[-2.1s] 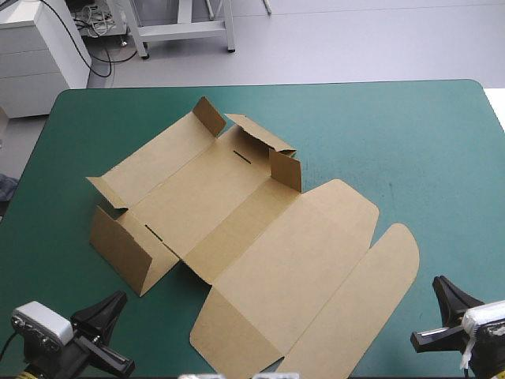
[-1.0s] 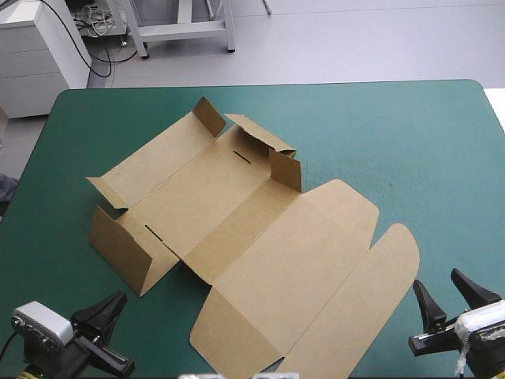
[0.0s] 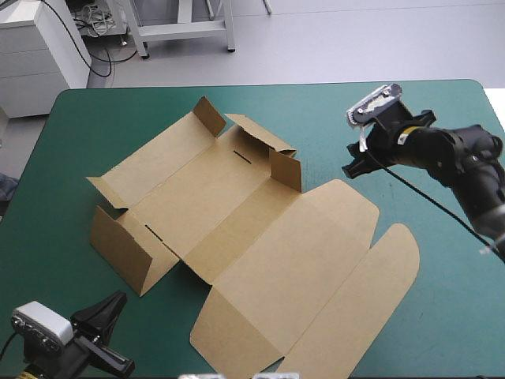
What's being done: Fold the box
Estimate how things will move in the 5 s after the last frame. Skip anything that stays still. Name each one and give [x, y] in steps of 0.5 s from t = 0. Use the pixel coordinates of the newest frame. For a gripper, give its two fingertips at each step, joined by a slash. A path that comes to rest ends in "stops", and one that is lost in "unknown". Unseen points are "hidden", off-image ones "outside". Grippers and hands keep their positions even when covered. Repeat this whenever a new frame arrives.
right gripper: [350, 148]/[382, 133] [298, 147]/[322, 133] [282, 160]/[304, 145] [281, 164]/[300, 149] [279, 167]/[297, 153] [281, 165]/[290, 157] [280, 164]/[290, 157] [276, 166]/[294, 153] [278, 148]/[299, 133] [277, 152]/[298, 137] [276, 166]/[294, 154]

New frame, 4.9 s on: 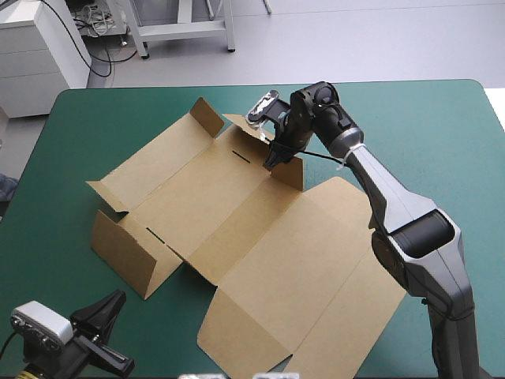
brown cardboard box: [259, 240] [259, 240] [275, 232] [276, 235] [277, 238] [277, 240] [275, 237] stops
left gripper: [119, 291]/[125, 295] [118, 291]/[124, 295] [118, 290]/[123, 295] [118, 290]/[123, 295] [118, 290]/[123, 295] [118, 290]/[123, 295] [118, 290]/[123, 295] [118, 290]/[123, 295] [118, 290]/[123, 295] [116, 288]/[126, 295] [111, 284]/[134, 296]
right gripper: [275, 166]/[294, 152] [284, 170]/[289, 166] [291, 166]/[293, 162] [283, 166]/[285, 162] [275, 166]/[277, 162] [268, 167]/[269, 161] [265, 167]/[266, 151] [264, 153]/[269, 130] [296, 132]/[317, 103] [350, 159]/[379, 128] [372, 228]/[391, 208]

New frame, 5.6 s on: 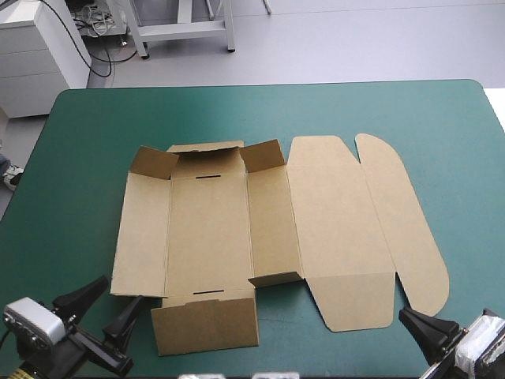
left gripper: [106, 279]/[144, 298] [111, 221]/[131, 236] [116, 180]/[120, 191] [123, 227]/[117, 232] [144, 235]/[135, 246] [169, 226]/[159, 231] [157, 208]/[148, 216] [135, 197]/[128, 205] [120, 201]/[116, 211] [141, 233]/[130, 243] [153, 261]/[138, 268]

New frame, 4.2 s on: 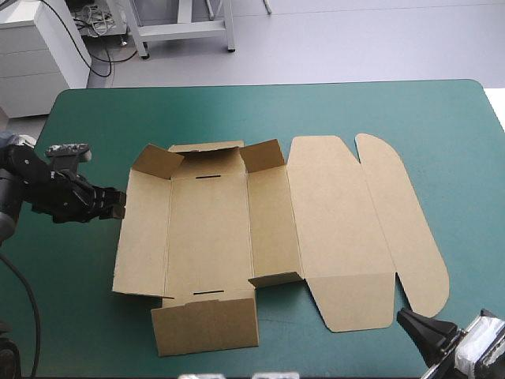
brown cardboard box: [275, 236] [275, 236] [275, 238] [262, 231] [252, 233] [267, 247] [267, 261] [260, 268] [254, 267] [252, 263] [251, 263]
left gripper: [126, 201]/[125, 215] [153, 260]/[134, 268] [152, 260]/[141, 265] [142, 220]/[138, 223] [145, 169]/[143, 168] [178, 162]/[176, 158] [200, 171]/[199, 167] [202, 179]/[201, 175] [199, 177]/[199, 173] stops
right gripper: [398, 315]/[403, 309] [398, 315]/[403, 309] [398, 315]/[403, 309] [398, 315]/[403, 309] [398, 315]/[403, 309] [398, 315]/[403, 309] [398, 315]/[403, 309] [398, 314]/[404, 307] [398, 312]/[404, 305] [401, 309]/[407, 302] [396, 312]/[418, 294]

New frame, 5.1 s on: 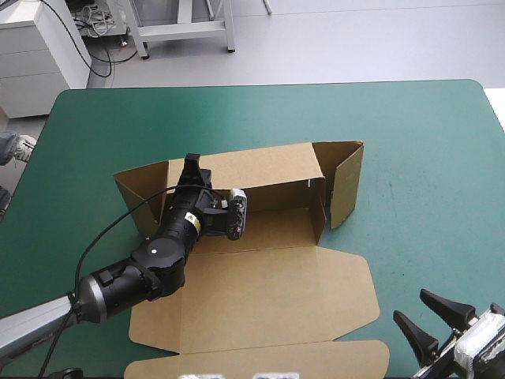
left gripper: [202, 176]/[202, 171] [200, 178]/[200, 174] [202, 186]/[202, 181] [203, 187]/[203, 182] [204, 187]/[204, 182] stops
right gripper: [395, 313]/[421, 292] [396, 310]/[423, 291] [386, 241]/[417, 226] [346, 155]/[380, 145] [334, 143]/[360, 136] [335, 156]/[348, 152] [338, 174]/[344, 171] [339, 207]/[345, 203] [325, 223]/[330, 219] [308, 215]/[314, 211] [306, 212]/[317, 207]

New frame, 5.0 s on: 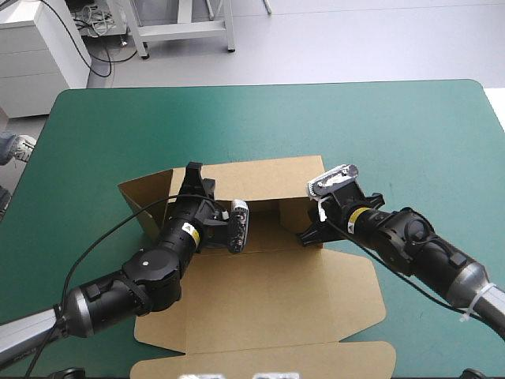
brown cardboard box: [254, 271] [249, 271] [238, 267] [241, 260] [261, 261] [282, 257] [294, 246] [292, 241] stops
left gripper: [207, 185]/[207, 180] [208, 195]/[209, 181] [218, 223]/[223, 189] [224, 226]/[228, 189] [211, 190]/[204, 158] [173, 172]/[154, 143] [135, 177]/[107, 156] [126, 224]/[111, 216] [110, 281]/[105, 277] [104, 298]/[98, 294] [102, 298]/[95, 294]
right gripper: [306, 212]/[317, 207] [303, 208]/[322, 201] [302, 200]/[311, 197] [303, 188]/[309, 186] [317, 182]/[323, 180] [331, 171]/[337, 169] [332, 156]/[337, 154] [324, 152]/[329, 150] [324, 151]/[329, 150] [318, 154]/[332, 150] [316, 133]/[338, 128]

